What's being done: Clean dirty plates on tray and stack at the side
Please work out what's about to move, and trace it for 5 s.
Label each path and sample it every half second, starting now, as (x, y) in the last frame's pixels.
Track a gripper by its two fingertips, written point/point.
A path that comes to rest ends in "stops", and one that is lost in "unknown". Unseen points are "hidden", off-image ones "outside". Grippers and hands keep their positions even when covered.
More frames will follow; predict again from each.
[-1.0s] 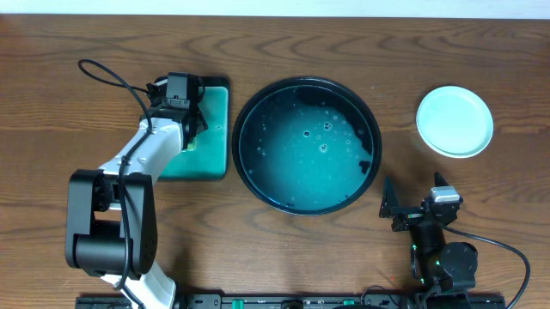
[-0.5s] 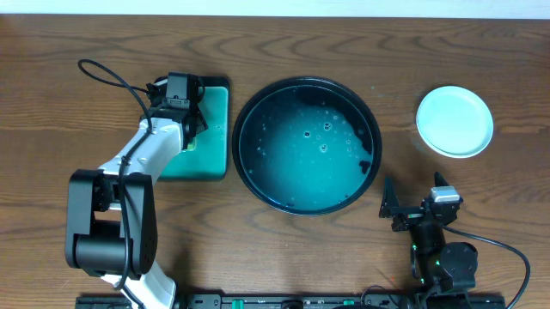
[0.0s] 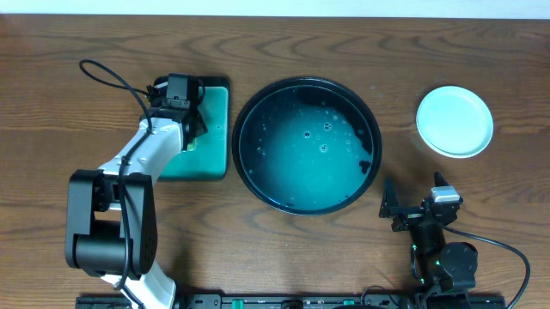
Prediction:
robot's left gripper: (159, 137)/(187, 125) (148, 158)/(186, 144) (133, 183)/(174, 167) (129, 187)/(171, 172) (134, 178)/(178, 171) (134, 178)/(180, 174) (133, 178)/(179, 173) (128, 180)/(174, 174) stops

